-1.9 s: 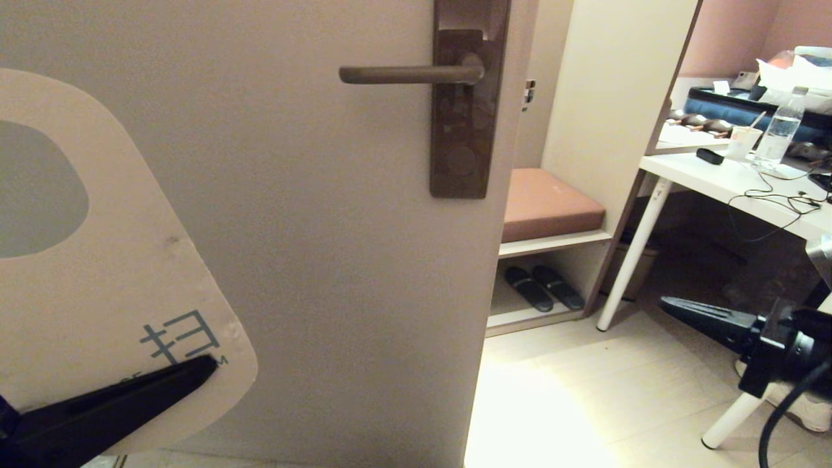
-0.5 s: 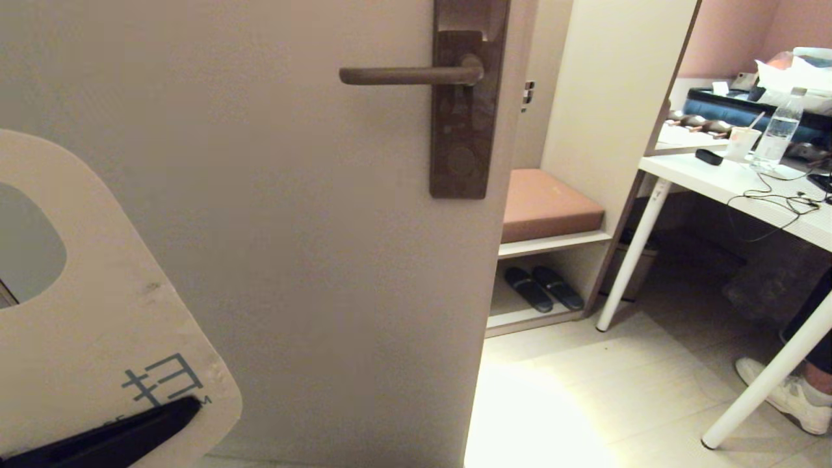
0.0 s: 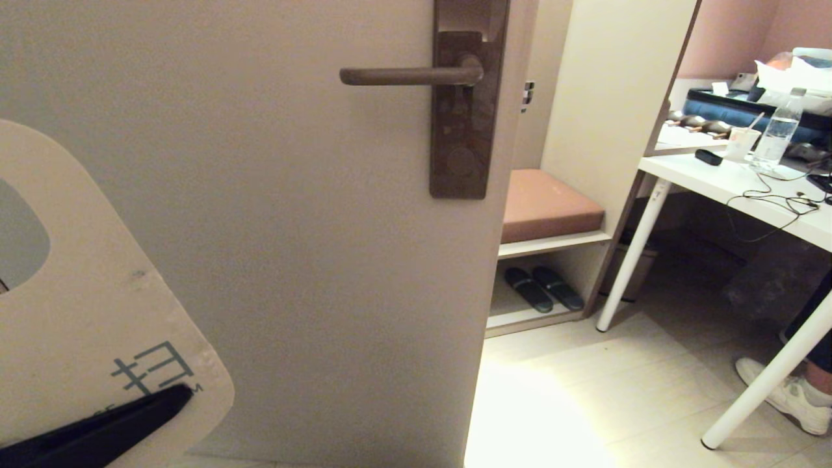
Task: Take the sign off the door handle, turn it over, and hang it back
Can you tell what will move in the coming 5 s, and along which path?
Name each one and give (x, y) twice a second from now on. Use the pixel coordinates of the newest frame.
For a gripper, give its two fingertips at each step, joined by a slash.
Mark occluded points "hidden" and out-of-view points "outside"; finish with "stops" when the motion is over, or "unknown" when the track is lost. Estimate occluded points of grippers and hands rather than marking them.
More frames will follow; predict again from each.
blue and white door hanger sign: (56, 307) (53, 279) (46, 213) (71, 193) (121, 191) (155, 166) (198, 157) (217, 134) (237, 134) (247, 125) (257, 116)
robot's left gripper: (192, 380)/(192, 384) (186, 348)/(186, 350) (176, 286)/(177, 288) (193, 273)/(194, 274) (210, 263)/(212, 264) (215, 238)/(217, 239) (237, 228)/(239, 229) (249, 206)/(252, 207) (261, 203)/(263, 204) (263, 191)/(266, 191) (268, 177)/(270, 177)

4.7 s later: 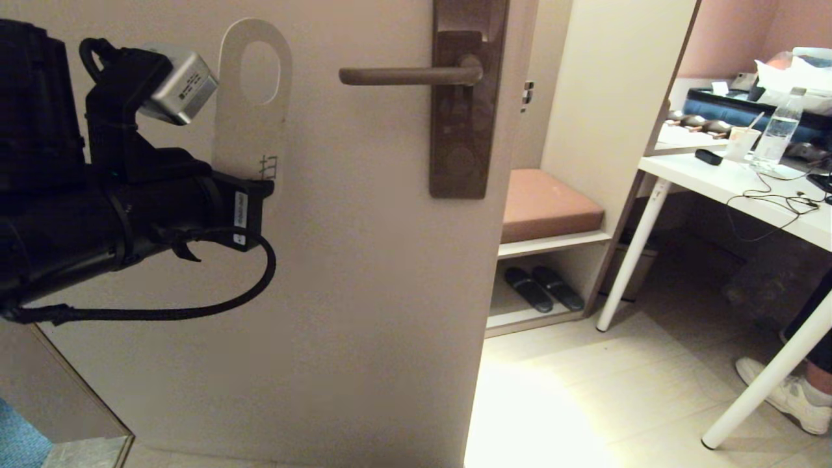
blue and white door hanger sign: (251, 120) (262, 112) (274, 105) (286, 105) (297, 106) (304, 113) (309, 118) (316, 121) (320, 115) (328, 117) (339, 118)
robot's left gripper: (264, 185)/(266, 186) (269, 168)/(272, 169) (287, 168)/(289, 169) (302, 169)/(304, 170) (307, 171)/(309, 172) (310, 174)/(313, 174) (313, 177)/(315, 178) (317, 178)/(319, 178) (319, 170)/(322, 171) (328, 173)/(330, 173) (344, 179)/(346, 180)

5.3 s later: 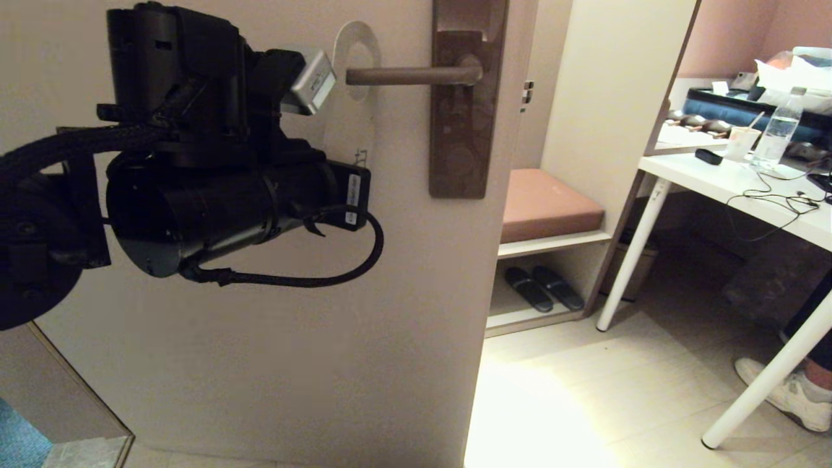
blue and white door hanger sign: (350, 116) (367, 107) (379, 108) (392, 110) (411, 114) (426, 118) (439, 123) (434, 135) stops
robot's left gripper: (357, 177)/(359, 177) (374, 165)/(377, 165) (389, 174)/(391, 174) (400, 168)/(403, 169) (419, 172)/(421, 172) (438, 176)/(441, 176) (447, 184)/(450, 184) (444, 188)/(460, 191) (430, 188)/(491, 199) (414, 185)/(495, 197) (383, 187)/(475, 201)

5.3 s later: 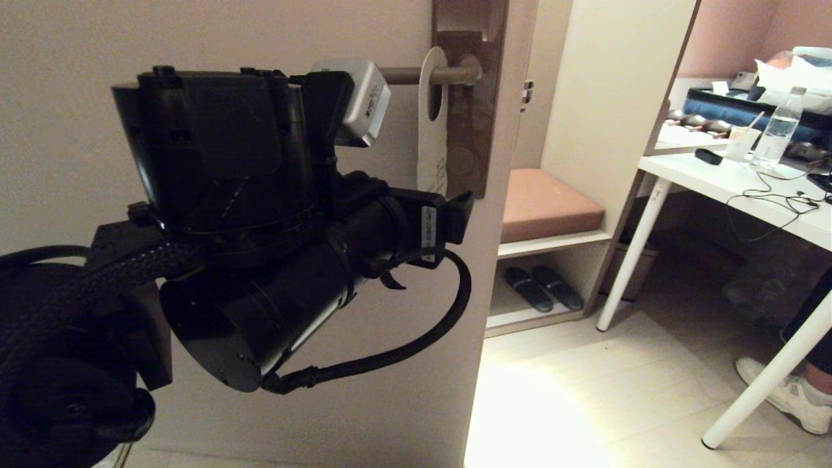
blue and white door hanger sign: (433, 138) (433, 138) (433, 138) (433, 138) (434, 138) (438, 137) (452, 135) (470, 134) stops
robot's left gripper: (374, 183)/(470, 196) (377, 194)/(434, 203) (388, 188)/(390, 188) (377, 162)/(379, 162) (401, 157)/(403, 157) (434, 144)/(436, 144) (450, 137)/(452, 137) (465, 123)/(467, 123) (493, 125)/(496, 125) (502, 130)/(504, 130) (503, 137)/(505, 137)

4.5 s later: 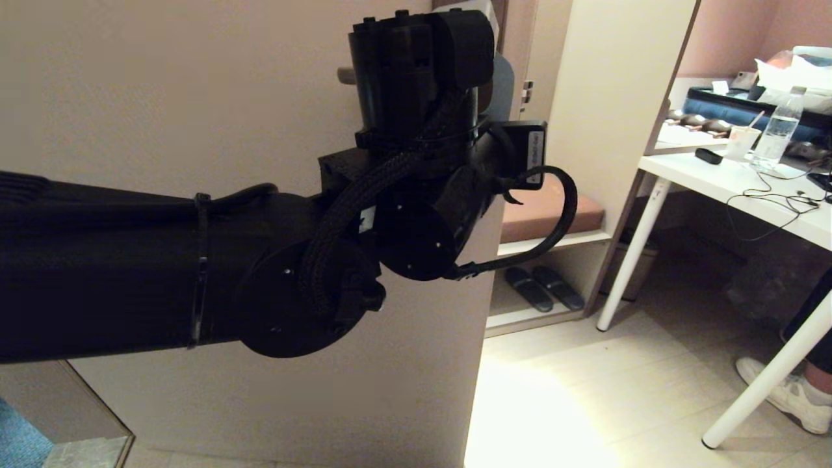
robot's left gripper: (501, 130)/(503, 130) (504, 137)/(506, 137) (480, 148)/(482, 148) (398, 147)/(401, 148) (290, 184)/(292, 184) (211, 259)/(213, 259) (136, 326)/(138, 326) (104, 408)/(106, 408) (68, 444)/(70, 444) outside outside

